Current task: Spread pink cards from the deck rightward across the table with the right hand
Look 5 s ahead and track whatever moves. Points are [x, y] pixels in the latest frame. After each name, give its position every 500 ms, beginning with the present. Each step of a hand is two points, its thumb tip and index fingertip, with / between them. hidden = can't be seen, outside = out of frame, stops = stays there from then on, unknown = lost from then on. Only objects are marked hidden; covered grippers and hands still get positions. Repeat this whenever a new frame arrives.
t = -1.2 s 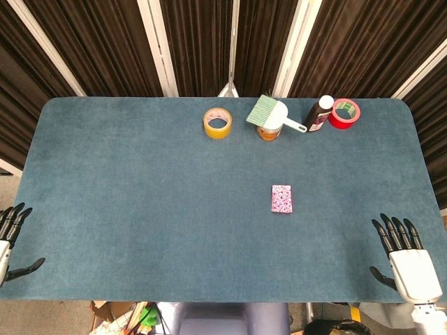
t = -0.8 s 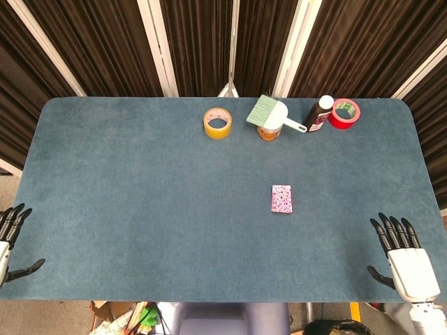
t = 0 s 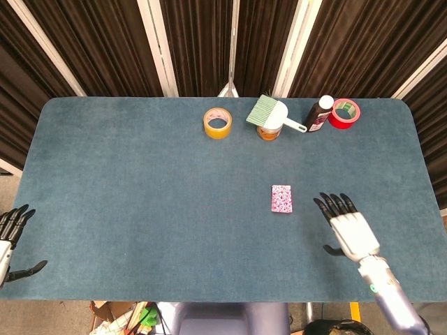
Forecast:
pink patterned cards: [281, 199] [281, 199] [281, 199] [281, 199] [281, 199] [281, 199] [281, 198] [288, 194] [307, 191] [319, 196] [319, 199]
pink patterned cards: [281, 199] [281, 199] [281, 199] [281, 199] [281, 199] [281, 199] [281, 198] [287, 194] [300, 194] [307, 198] [307, 198]
right robot hand: [323, 246]/[314, 199] [297, 229]/[290, 184] [289, 223]/[284, 180] [284, 219]/[279, 179] [281, 216]/[278, 182] [283, 214]/[280, 183] [284, 214]/[281, 183] [289, 210]/[286, 178] [308, 208]/[306, 175] [320, 211]/[319, 178] [316, 212]/[315, 177]

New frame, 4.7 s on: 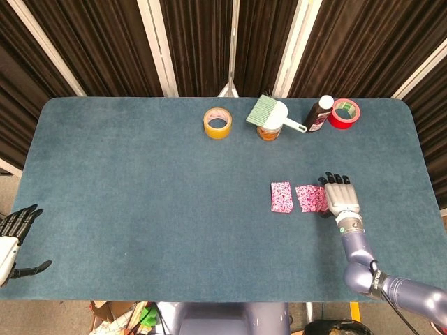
pink patterned cards: [281, 197] [281, 197] [281, 197] [281, 197] [281, 197] [281, 199] [280, 198] [303, 196] [330, 193] [350, 197] [350, 200]
right robot hand: [318, 213]/[319, 179] [314, 212]/[312, 175] [293, 216]/[288, 180] [285, 214]/[279, 178] [283, 215]/[277, 180] [281, 215]/[276, 184] [279, 214]/[275, 183] [304, 213]/[299, 180] [331, 211]/[327, 177] [347, 213]/[346, 182] [351, 215]/[352, 181]

